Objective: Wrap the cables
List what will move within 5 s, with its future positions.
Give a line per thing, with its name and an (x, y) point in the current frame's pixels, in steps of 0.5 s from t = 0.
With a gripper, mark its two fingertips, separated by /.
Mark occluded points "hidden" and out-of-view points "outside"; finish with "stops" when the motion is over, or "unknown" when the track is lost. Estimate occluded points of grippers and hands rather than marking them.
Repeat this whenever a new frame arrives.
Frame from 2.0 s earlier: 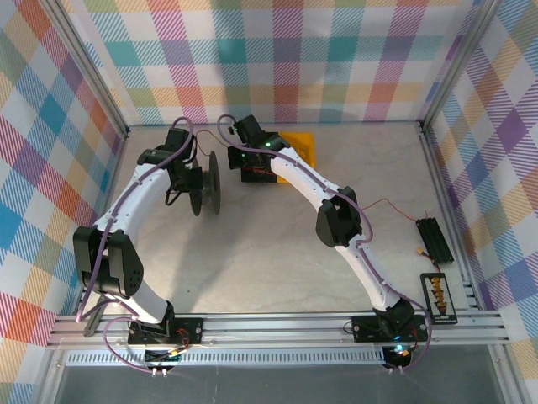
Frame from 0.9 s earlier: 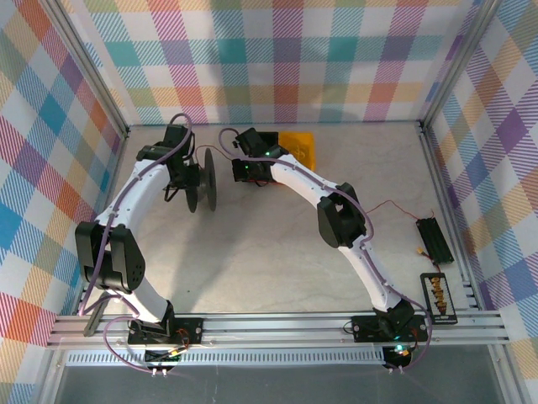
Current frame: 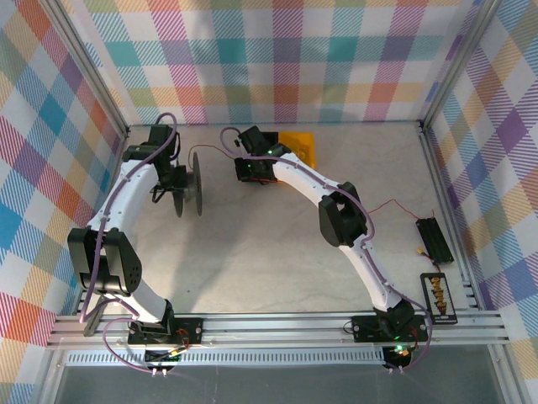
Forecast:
dark grey spool: (187, 183) (203, 178) (204, 177) (204, 175) (204, 176) (204, 178) (205, 178) (207, 180) stops
robot's left gripper: (174, 182)/(175, 182) (189, 177)/(190, 177) (190, 177)/(191, 177) (191, 175)/(192, 175) (189, 172)/(194, 172) (185, 162)/(194, 162) (183, 153)/(197, 153) (196, 159)/(210, 160) (196, 156)/(210, 157) stops
robot's right gripper: (244, 167)/(244, 167) (235, 162)/(236, 162) (237, 176)/(238, 176) (238, 177)/(238, 177) (238, 176)/(239, 176) (238, 176)/(239, 176) (238, 176)/(239, 176) stops

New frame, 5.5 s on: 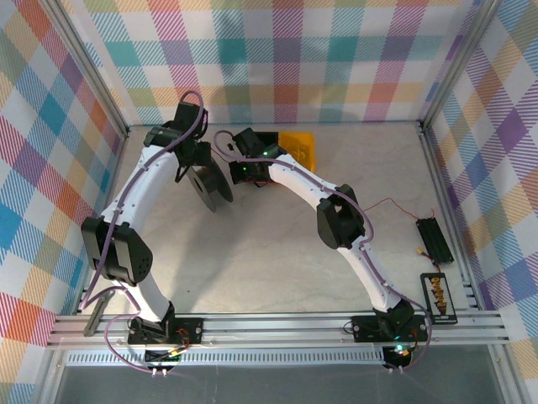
dark grey spool: (209, 181) (212, 182) (214, 185) (212, 186) (208, 185) (208, 184) (210, 188) (208, 178) (202, 151) (202, 139) (198, 131)
thin red wire: (312, 190) (312, 190) (312, 190) (312, 190) (312, 190) (313, 190) (316, 181) (317, 166) (313, 153) (307, 150) (303, 148)
robot's left gripper: (189, 152)/(205, 154) (187, 167)/(206, 169) (188, 166)/(203, 167) (195, 166)/(196, 166) (195, 165)/(197, 165) (195, 163)/(197, 163) (200, 168)/(201, 169) (199, 155)/(201, 156) (186, 125)/(188, 125) (189, 115)/(190, 116) (183, 110)/(184, 110)
robot's right gripper: (236, 173)/(237, 173) (236, 173)/(236, 173) (236, 173)/(236, 173) (236, 173)/(236, 173) (236, 174)/(236, 173) (237, 173)/(237, 173) (253, 147)/(253, 147) (249, 148)/(253, 146) (273, 123)/(290, 111) (293, 160)/(307, 150) (301, 162)/(304, 160)

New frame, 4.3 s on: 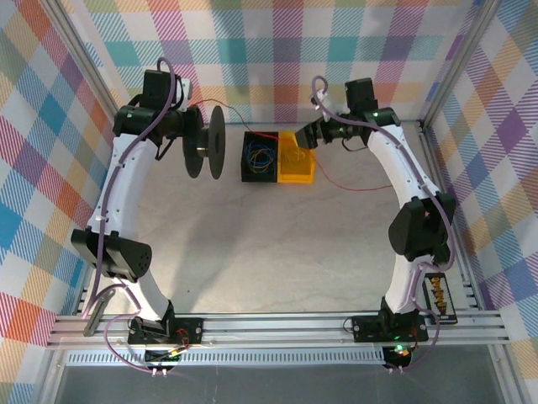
dark grey spool: (203, 142) (200, 134) (197, 123) (199, 102) (198, 95) (192, 105) (203, 120) (224, 169) (236, 176) (243, 152) (239, 136)
thin red wire: (308, 151) (304, 149) (304, 126) (298, 120) (291, 135) (285, 149) (267, 185) (267, 157) (289, 142) (301, 147) (291, 150)
robot's left gripper: (190, 119)/(191, 120) (186, 112)/(188, 112) (179, 109)/(181, 109) (172, 86)/(173, 85) (166, 84)/(167, 83) (163, 95)/(164, 95) (190, 103)/(191, 102) (210, 150)/(212, 151) (233, 158)/(234, 159) (226, 125)/(227, 126) (216, 113)/(218, 114)
robot's right gripper: (294, 138)/(310, 127) (294, 166)/(309, 156) (306, 144)/(307, 144) (309, 142)/(309, 141) (308, 165)/(308, 165) (301, 165)/(301, 164) (235, 171)/(236, 170) (254, 134)/(254, 134) (282, 126)/(283, 125) (287, 136)/(288, 135) (294, 145)/(297, 142)

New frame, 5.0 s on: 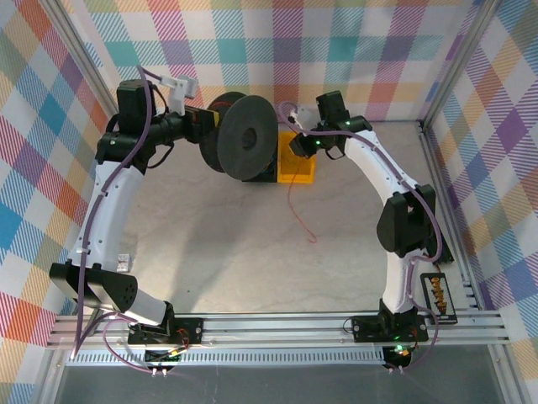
dark grey spool: (239, 136) (237, 124) (236, 123) (239, 125) (241, 127) (240, 127) (241, 125) (242, 122) (237, 114) (223, 97) (225, 111)
thin red wire: (291, 150) (289, 132) (294, 130) (307, 120) (308, 110) (299, 106) (300, 104) (302, 102) (296, 111) (278, 137) (252, 171)
robot's left gripper: (216, 113)/(217, 113) (212, 103)/(213, 103) (211, 103)/(213, 103) (217, 105)/(219, 105) (218, 107)/(219, 107) (217, 107)/(218, 107) (218, 107)/(219, 107) (219, 103)/(220, 104) (213, 98)/(215, 98) (189, 77)/(191, 76) (203, 102)/(204, 101)
robot's right gripper: (294, 145)/(298, 142) (300, 159)/(307, 155) (291, 172)/(307, 165) (298, 147)/(320, 142) (312, 140)/(337, 140) (311, 175)/(333, 170) (310, 188)/(327, 183) (308, 181)/(321, 177) (317, 191)/(317, 191) (298, 237)/(299, 237) (255, 257)/(255, 257)

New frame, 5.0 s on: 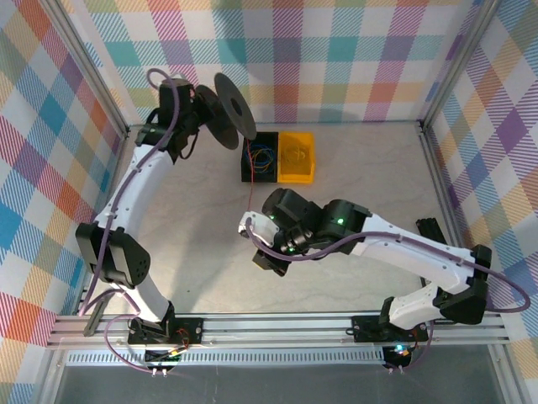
dark grey spool: (225, 111) (249, 150) (238, 198) (249, 189) (242, 119) (243, 122) (249, 135) (246, 135) (250, 133) (259, 147) (270, 167)
thin red wire: (252, 171) (251, 164) (266, 137) (284, 151) (284, 129) (261, 160) (258, 168) (257, 172) (260, 167) (269, 163) (282, 166)
robot's left gripper: (202, 101)/(204, 101) (236, 129)/(238, 130) (237, 173)/(238, 174) (238, 165)/(239, 166) (212, 105)/(214, 105) (214, 110)/(215, 110) (235, 121)/(237, 122) (230, 119)/(232, 120) (232, 116)/(234, 116) (243, 130)/(245, 131) (257, 145)/(258, 146)
robot's right gripper: (255, 258)/(255, 257) (244, 179)/(244, 178) (289, 107)/(289, 106) (314, 124)/(314, 124) (305, 164)/(305, 164) (269, 192)/(270, 192) (259, 188)/(259, 188) (262, 200)/(262, 200) (267, 204)/(268, 204) (281, 197)/(286, 194) (298, 199)/(311, 191)

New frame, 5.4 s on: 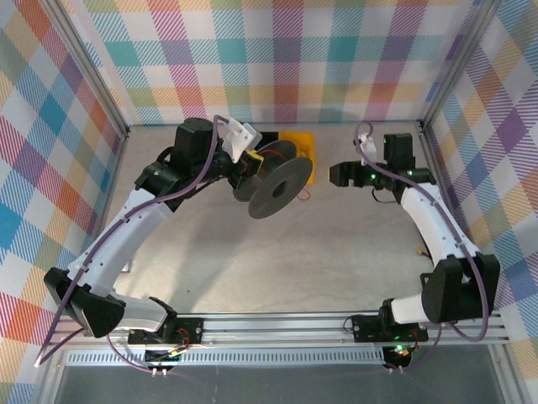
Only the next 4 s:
dark grey spool: (272, 178) (278, 186) (280, 186) (279, 187) (279, 186) (280, 186) (286, 166) (292, 149) (294, 143)
thin red wire: (288, 170) (294, 178) (296, 178) (295, 178) (297, 179) (300, 179) (307, 167) (307, 157) (291, 152)
robot's left gripper: (262, 156)/(263, 158) (268, 163)/(269, 165) (269, 163)/(270, 164) (268, 164)/(269, 165) (268, 164)/(269, 165) (268, 163)/(269, 164) (263, 143)/(264, 144) (266, 120)/(267, 120) (274, 124)/(275, 124)
robot's right gripper: (330, 173)/(347, 170) (313, 187)/(330, 186) (310, 200)/(325, 198) (313, 205)/(325, 203) (316, 209)/(325, 208) (324, 213)/(324, 213) (345, 203)/(346, 203) (347, 199)/(347, 199) (297, 175)/(297, 175)

